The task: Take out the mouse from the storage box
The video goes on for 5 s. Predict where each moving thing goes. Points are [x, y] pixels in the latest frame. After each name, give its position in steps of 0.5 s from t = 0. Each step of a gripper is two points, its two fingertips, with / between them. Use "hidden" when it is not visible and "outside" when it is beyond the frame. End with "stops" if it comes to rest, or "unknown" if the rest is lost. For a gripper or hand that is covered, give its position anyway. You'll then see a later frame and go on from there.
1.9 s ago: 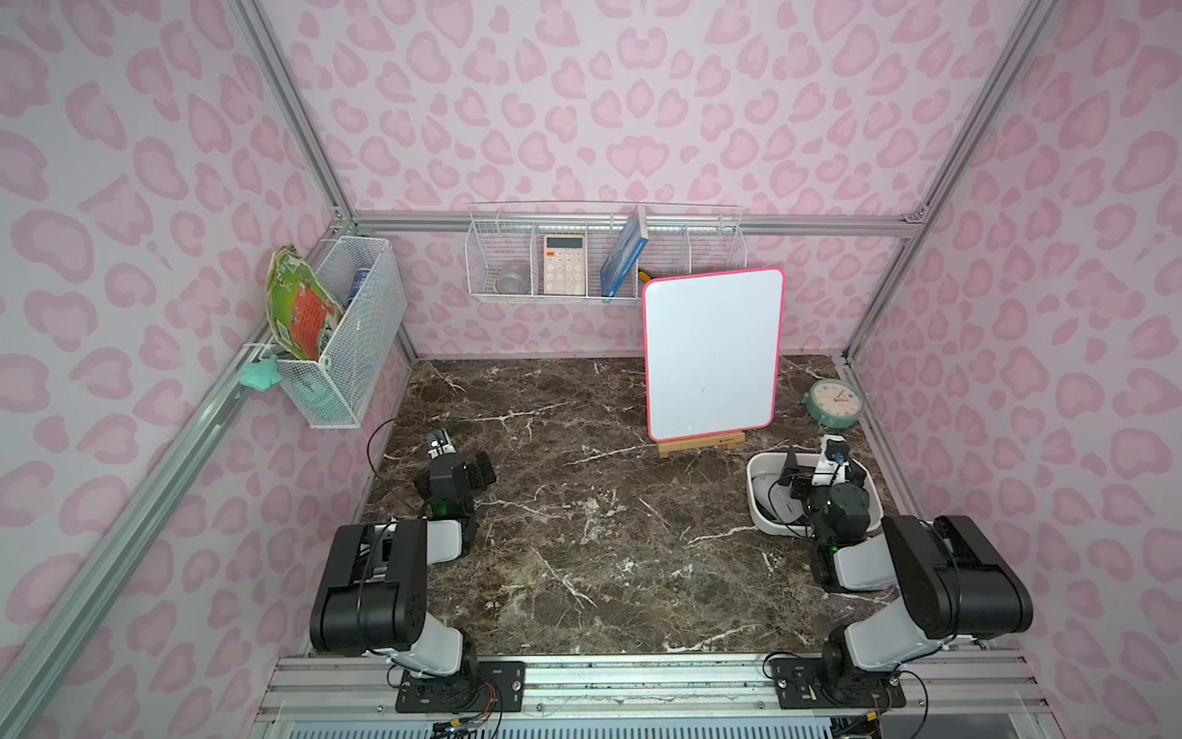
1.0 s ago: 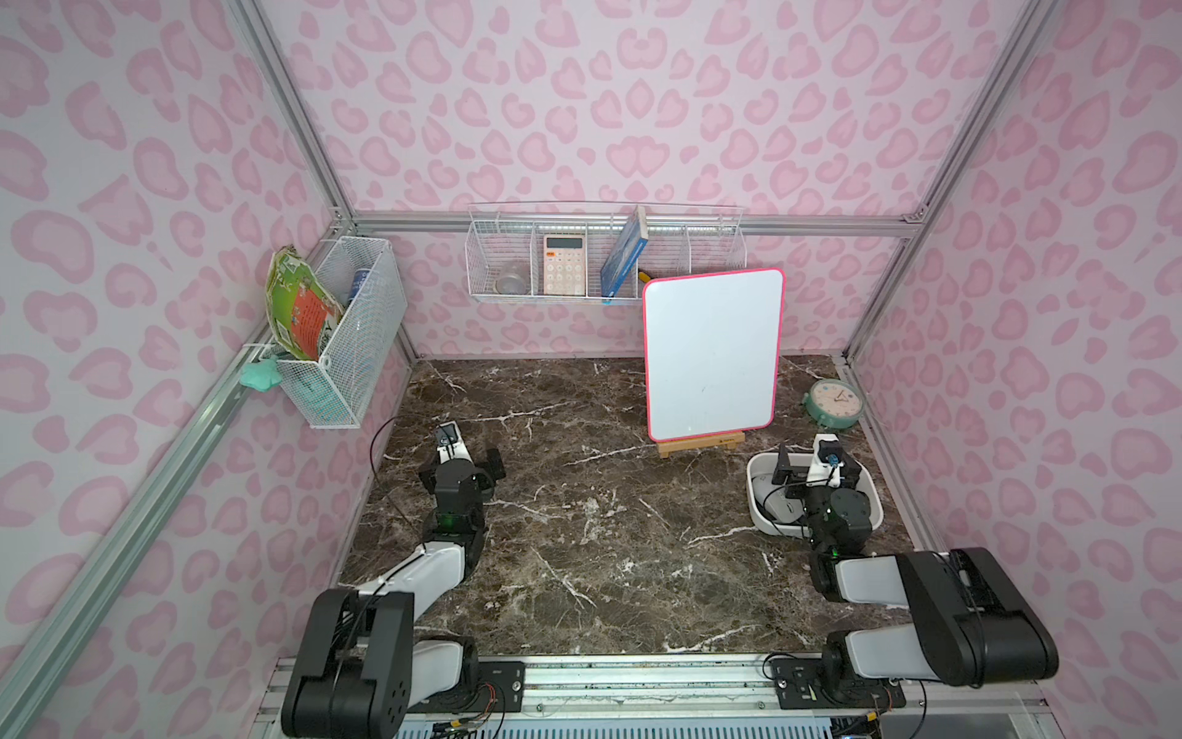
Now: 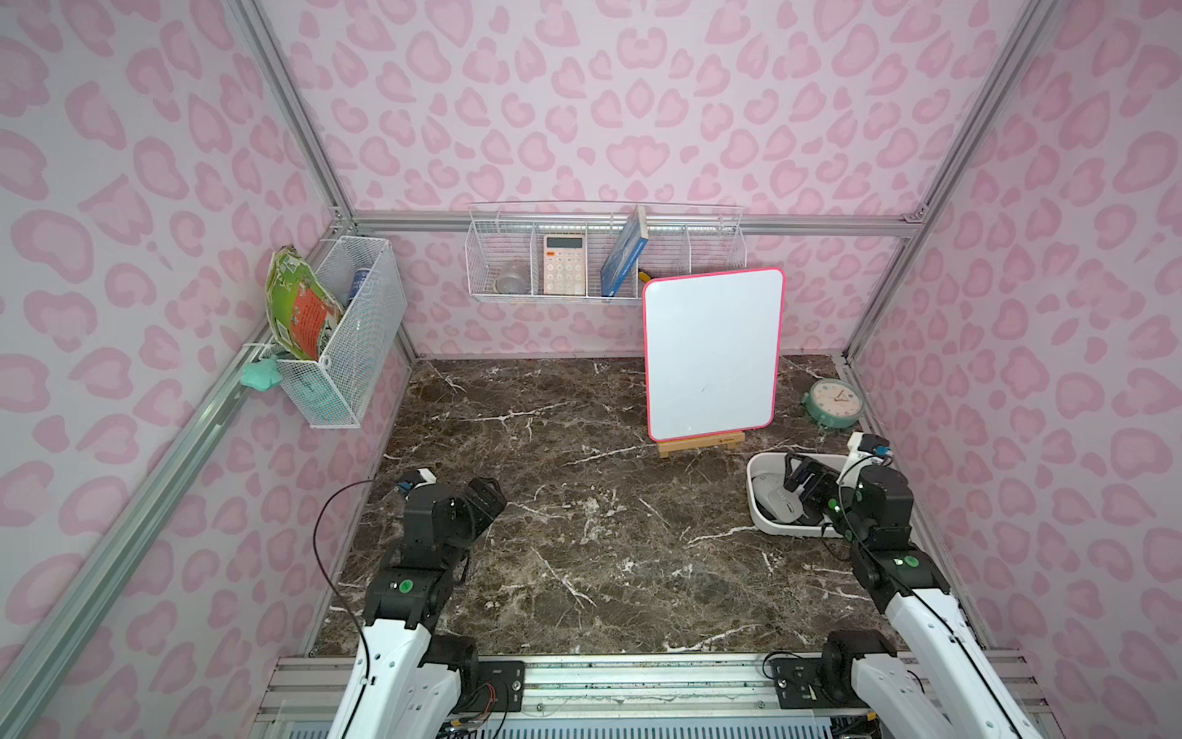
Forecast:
white storage box: [815, 493] [815, 493] [815, 493] [797, 500] [752, 512] [739, 515] [739, 515] [736, 515] [716, 515] [698, 513] [669, 510]
light grey mouse: [778, 497] hidden hidden hidden hidden [702, 519] [702, 519] [699, 519] [677, 519] [659, 517] [632, 516]
white mouse: hidden [842, 508] [842, 508] [823, 517] [779, 528] hidden [765, 534] [762, 534] [740, 534] [724, 531] [694, 525]
dark grey mouse: hidden [842, 491] [842, 491] [826, 500] [785, 510] hidden hidden [769, 512] [751, 512] [733, 509] [704, 506]
white mouse: hidden hidden hidden [787, 491] [750, 499] hidden [733, 503] [730, 503] [711, 502] [692, 500] [663, 497]
black mouse: [811, 510] hidden hidden hidden hidden [731, 534] [731, 534] [728, 534] [707, 534] [691, 531] [663, 527]
robot's left gripper: [461, 516]/[493, 483] [514, 509]/[550, 487] [517, 509]/[554, 488] [517, 510]/[554, 489] [514, 513]/[551, 490] [557, 500]/[598, 486] [634, 491]/[678, 493] [640, 497]/[682, 501] [615, 501]/[655, 501] [601, 502]/[638, 500] [571, 506]/[608, 500]
robot's right gripper: [788, 455]/[828, 474] [727, 484]/[766, 491] [722, 502]/[760, 509] [705, 509]/[742, 511] [647, 529]/[682, 522] [714, 488]/[757, 494] [746, 493]/[787, 506] [752, 491]/[792, 505] [748, 495]/[789, 508] [747, 502]/[789, 517] [713, 508]/[748, 518]

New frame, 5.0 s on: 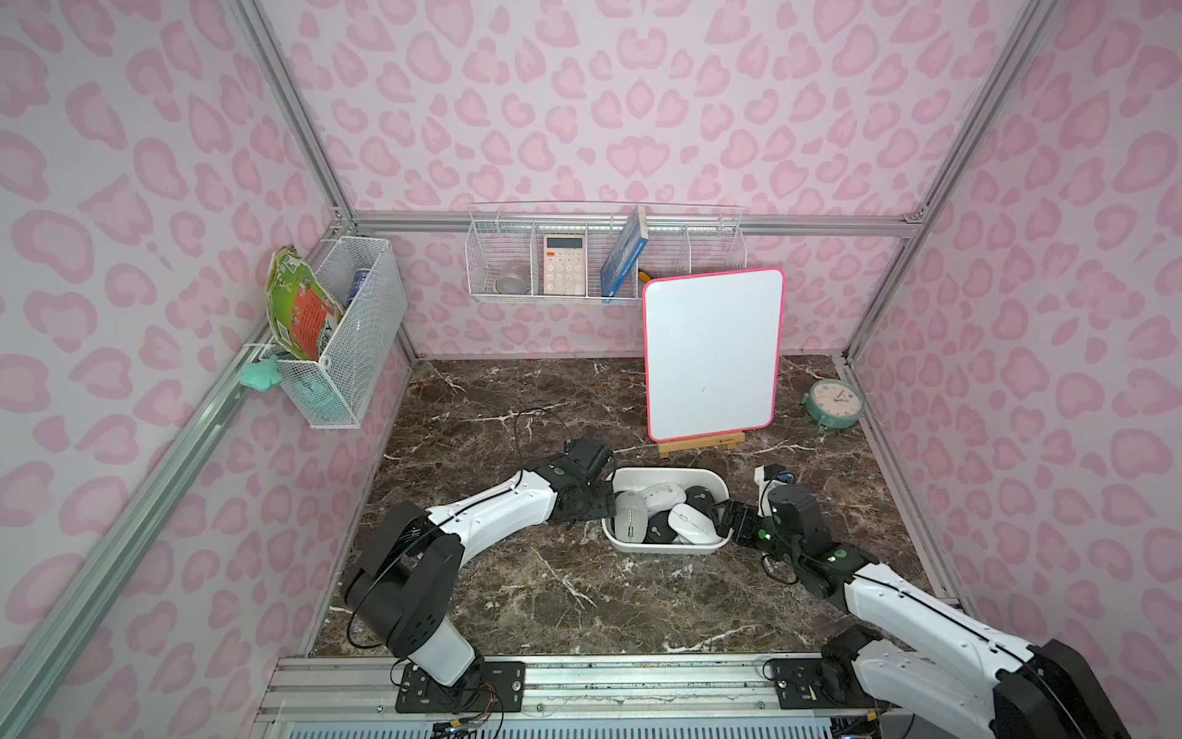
white storage box: [667, 510] [644, 505] stops
light grey mouse: [630, 515] [608, 514] [600, 510] [606, 504] [606, 504] [606, 504] [606, 504] [605, 503] [589, 501] [555, 509] [544, 511]
white mouse: [693, 525] [669, 519] stops
dark grey mouse: [702, 506] [679, 500] stops
white mouse: [661, 497] [640, 492] stops
black mouse: [661, 527] [638, 523] [629, 520] stops
robot's left gripper: [571, 506]/[608, 500] [574, 497]/[607, 488] [578, 492]/[610, 482] [579, 478]/[614, 467] [571, 486]/[612, 484] [589, 495]/[630, 499] [597, 504]/[629, 508] [600, 497]/[629, 499] [564, 487]/[594, 484] [526, 512]/[554, 503] [533, 513]/[561, 504]
robot's right gripper: [709, 508]/[744, 518] [669, 503]/[702, 507] [655, 498]/[690, 501] [665, 497]/[705, 500] [699, 495]/[740, 497] stops

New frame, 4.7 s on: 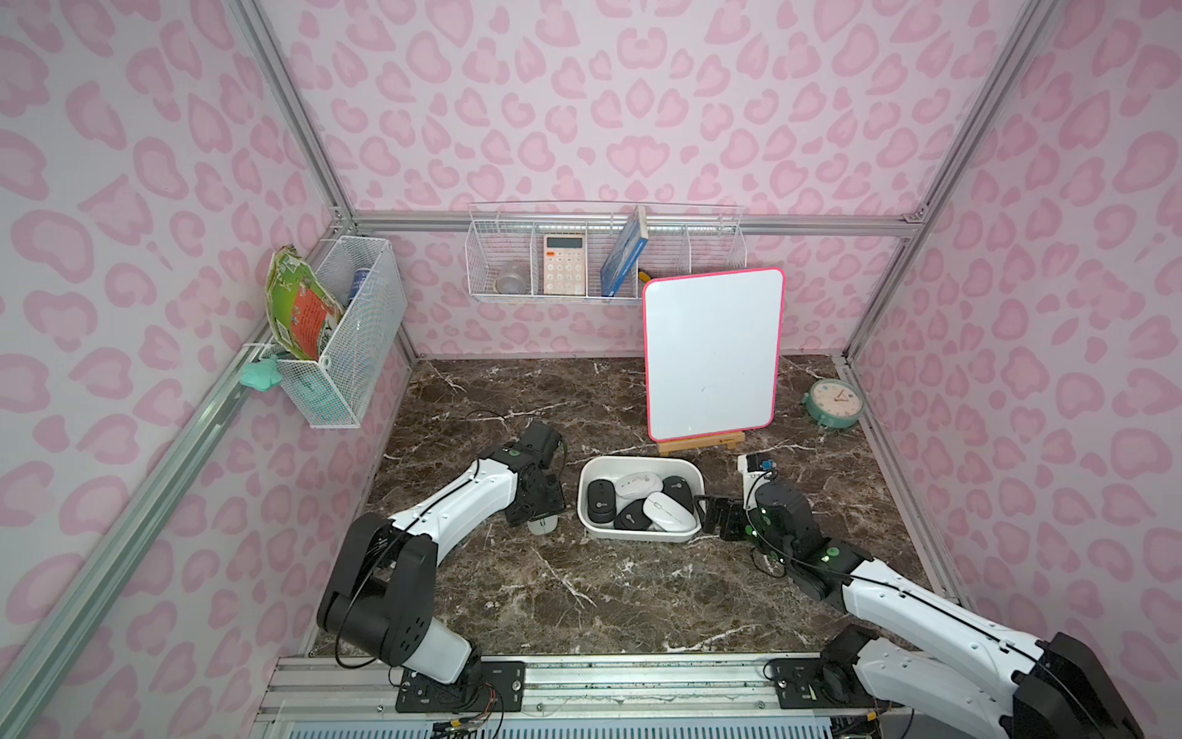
white mouse: [669, 512] [669, 512] [669, 512] [669, 512] [669, 512] [669, 512] [669, 512] [669, 511] [675, 504] [707, 485] [746, 510]
robot's left gripper: [529, 514]/[558, 505] [537, 513]/[564, 504] [526, 513]/[563, 500] [508, 512]/[547, 496] [502, 518]/[541, 501] [497, 522]/[537, 505] [495, 522]/[535, 505] [495, 522]/[535, 505] [498, 519]/[538, 502] stops
robot's right gripper: [694, 499]/[734, 500] [694, 500]/[733, 500] [688, 498]/[728, 496] [656, 508]/[696, 493] [646, 514]/[682, 493] [642, 515]/[677, 493] [655, 508]/[688, 490] [656, 513]/[682, 499] [654, 501]/[677, 489] [690, 472]/[716, 466] [736, 493]/[763, 494]

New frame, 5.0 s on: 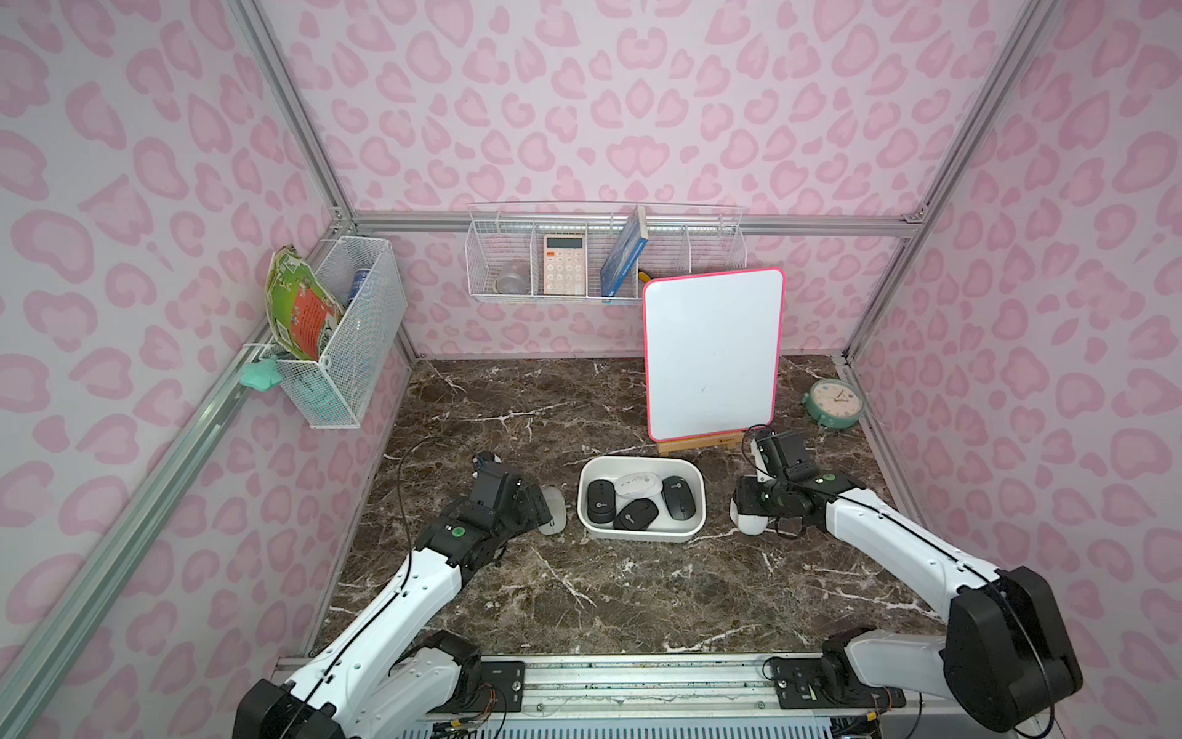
dark grey mouse: [678, 497] [678, 497] [678, 497] [678, 497] [678, 497] [678, 497] [678, 497] [672, 500] [669, 498] [635, 519] [590, 548]
robot's left gripper: [501, 514]/[541, 497] [505, 510]/[544, 493] [517, 496]/[554, 477] [588, 492]/[625, 478] [616, 497]/[649, 482] [657, 492]/[691, 483] [662, 494]/[698, 493] [657, 495]/[690, 496] [660, 495]/[687, 497] [644, 482]/[674, 483] [581, 537]/[612, 537]
robot's right gripper: [736, 496]/[762, 496] [734, 508]/[761, 510] [729, 509]/[761, 511] [716, 498]/[754, 498] stops

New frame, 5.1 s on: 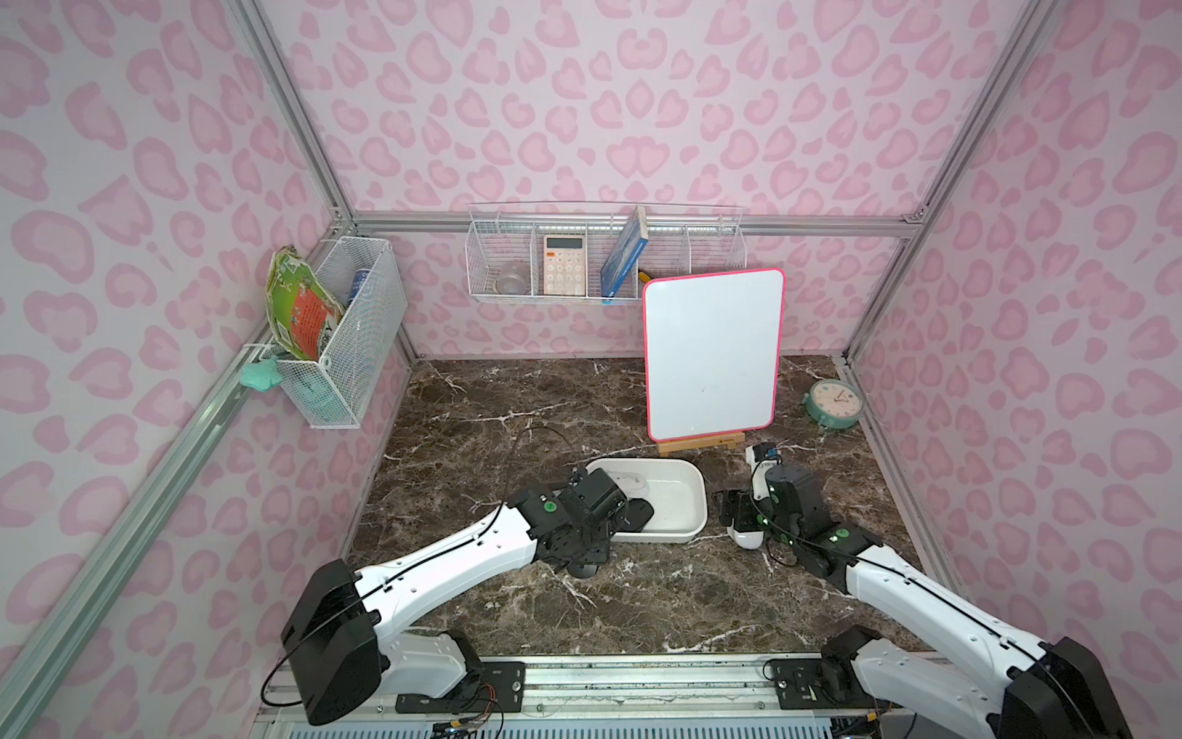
dark grey mouse: [584, 552] [565, 575] [562, 585] stops
robot's left gripper: [574, 545]/[604, 544] [546, 578]/[576, 576] [553, 580]/[582, 578] [544, 571]/[587, 566] [507, 559]/[548, 545] [497, 564]/[539, 549] [496, 565]/[538, 549] [495, 565]/[538, 549] [495, 563]/[538, 547] [504, 555]/[547, 540] [513, 551]/[556, 537]
robot's right gripper: [712, 495]/[749, 493] [697, 495]/[734, 491] [686, 495]/[722, 488] [673, 500]/[709, 488] [635, 511]/[666, 485] [621, 503]/[646, 475] [621, 492]/[641, 469] [627, 484]/[636, 474] [633, 478]/[643, 468] [672, 496]/[685, 487] [714, 542]/[729, 537]

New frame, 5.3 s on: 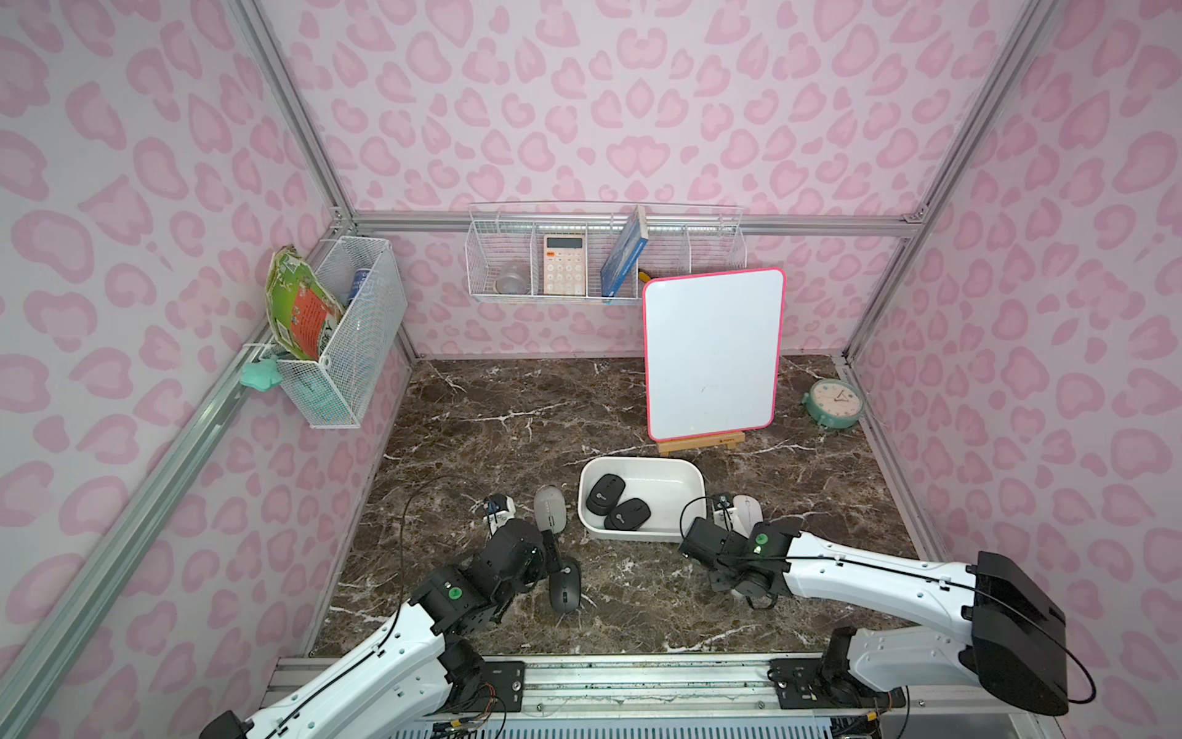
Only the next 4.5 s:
robot's left gripper: [514, 551]/[557, 537] [512, 550]/[555, 536] [511, 550]/[554, 536] [512, 542]/[556, 530] [538, 497]/[585, 491] [589, 482]/[629, 484] [602, 485]/[641, 489] stops
robot's right gripper: [723, 560]/[738, 558] [735, 569]/[751, 569] [725, 572]/[754, 570] [686, 563]/[735, 559] [696, 527]/[744, 528] [706, 513]/[751, 514] stops

